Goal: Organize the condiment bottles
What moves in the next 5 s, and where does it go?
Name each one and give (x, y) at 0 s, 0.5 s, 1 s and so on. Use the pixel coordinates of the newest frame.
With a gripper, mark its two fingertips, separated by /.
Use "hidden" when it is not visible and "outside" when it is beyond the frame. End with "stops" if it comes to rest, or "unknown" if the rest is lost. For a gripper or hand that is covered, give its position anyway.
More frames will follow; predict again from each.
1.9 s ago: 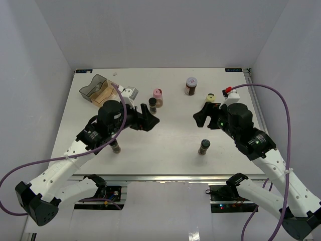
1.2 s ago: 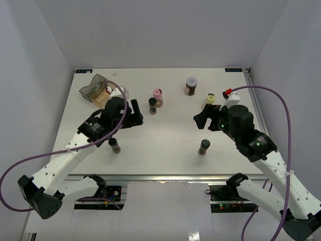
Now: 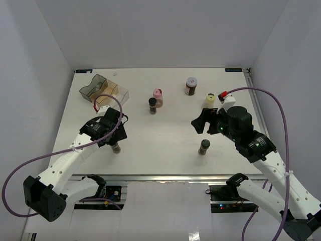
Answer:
black-capped brown spice jar: (115, 146) (115, 146) (115, 146) (115, 146) (115, 146) (115, 143) (120, 118) (105, 77) (89, 70) (95, 75) (98, 78)
robot's left gripper: (106, 141)/(121, 136) (106, 148)/(119, 141) (106, 146)/(117, 139) (107, 146)/(118, 140) (109, 147)/(119, 142) (110, 143)/(118, 139) (114, 119)/(121, 114) (99, 80)/(107, 75) (85, 70)/(92, 66) (91, 76)/(97, 73) (94, 79)/(100, 76)

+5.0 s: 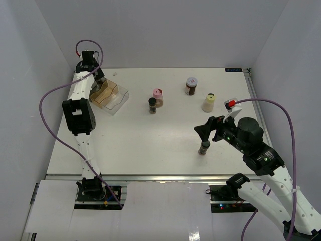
black-capped dark spice jar: (152, 105) (152, 105) (152, 105) (152, 105) (152, 105) (152, 105) (152, 105) (150, 106) (131, 101) (86, 79) (91, 82)
robot's left gripper: (94, 80)/(100, 77) (94, 82)/(103, 78) (93, 83)/(104, 77) (110, 59)/(124, 56) (145, 94)/(157, 96) (148, 100)/(159, 102) (148, 104)/(158, 106) (147, 105)/(154, 106) (125, 97)/(132, 96) (82, 80)/(89, 76) (88, 85)/(95, 82)
robot's right gripper: (195, 127)/(209, 122) (195, 126)/(209, 122) (196, 126)/(211, 122) (201, 130)/(216, 125) (206, 133)/(222, 128) (209, 135)/(224, 130) (210, 135)/(225, 130) (209, 136)/(225, 131) (211, 137)/(226, 133) (211, 136)/(226, 132) (215, 132)/(232, 128)

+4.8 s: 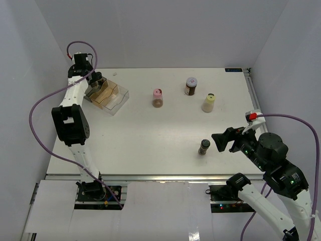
robot's left gripper: (87, 83)/(94, 79) (88, 86)/(94, 82) (90, 86)/(96, 82) (88, 88)/(98, 83) (86, 89)/(98, 84) (131, 97)/(144, 97) (148, 131)/(161, 134) (158, 132)/(171, 137) (183, 129)/(195, 138) (201, 137)/(212, 148) (201, 138)/(211, 149)
robot's right gripper: (213, 134)/(229, 129) (215, 131)/(232, 127) (215, 129)/(233, 126) (215, 129)/(233, 126) (213, 130)/(231, 126) (208, 136)/(224, 133) (210, 139)/(226, 137) (211, 135)/(228, 137) (218, 133)/(235, 134) (242, 131)/(259, 134) (249, 134)/(265, 137)

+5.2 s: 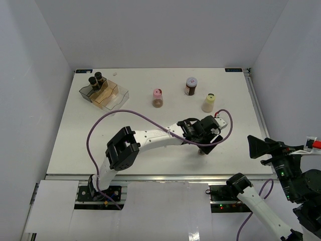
black-capped labelled spice jar: (204, 147) (202, 145) (172, 124) (98, 88) (82, 83) (83, 83) (84, 82) (87, 89) (87, 89) (87, 89) hidden
robot's left gripper: (200, 139)/(210, 150) (201, 139)/(207, 145) (155, 100)/(163, 102) (80, 75)/(87, 71) (77, 84)/(84, 80) (79, 83)/(85, 79) (79, 83)/(85, 79) (82, 89)/(89, 86) (81, 91)/(90, 86) (81, 83)/(91, 76) (134, 76)/(147, 75)
robot's right gripper: (250, 135)/(266, 138) (252, 137)/(268, 139) (235, 139)/(250, 140) (219, 138)/(233, 136) (217, 133)/(233, 131) (216, 131)/(232, 130) (216, 131)/(233, 130) (217, 131)/(233, 130) stops

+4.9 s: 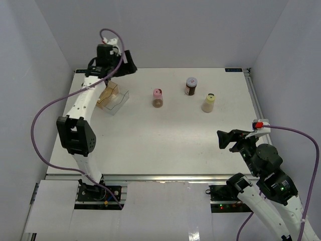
pink-capped bottle: (157, 98) (157, 98) (157, 98) (157, 98) (154, 96) (146, 89) (114, 79) (104, 80) (105, 83) (106, 85) (107, 88)
robot's left gripper: (121, 72)/(135, 69) (150, 84)/(163, 85) (152, 88)/(164, 89) (151, 91)/(163, 93) (153, 95)/(161, 96) (146, 90)/(155, 91) (95, 72)/(104, 69) (99, 78)/(108, 76) (100, 81)/(108, 79) (101, 83)/(110, 81) (102, 86)/(111, 85)

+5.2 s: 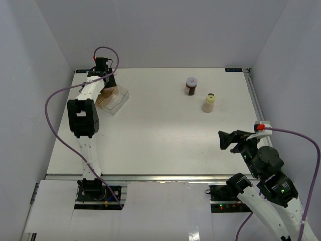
yellow-capped bottle: (209, 103) (209, 103) (209, 103) (209, 103) (209, 103) (209, 103) (201, 108) (181, 121) (154, 138) stops
robot's left gripper: (102, 88)/(112, 86) (99, 90)/(112, 87) (110, 88)/(124, 85) (152, 129)/(164, 133) (143, 131)/(156, 136) (141, 130)/(154, 135) (140, 130)/(153, 134) (133, 129)/(147, 132) (122, 130)/(137, 130) (121, 127)/(137, 127) (124, 120)/(140, 121)
robot's right gripper: (220, 131)/(237, 130) (220, 131)/(237, 130) (212, 128)/(229, 128) (206, 110)/(223, 112) (203, 100)/(219, 101) (202, 95)/(217, 95) (205, 101)/(214, 101) (179, 116)/(188, 113) (148, 136)/(157, 130) (146, 137)/(160, 128) (154, 118)/(171, 110)

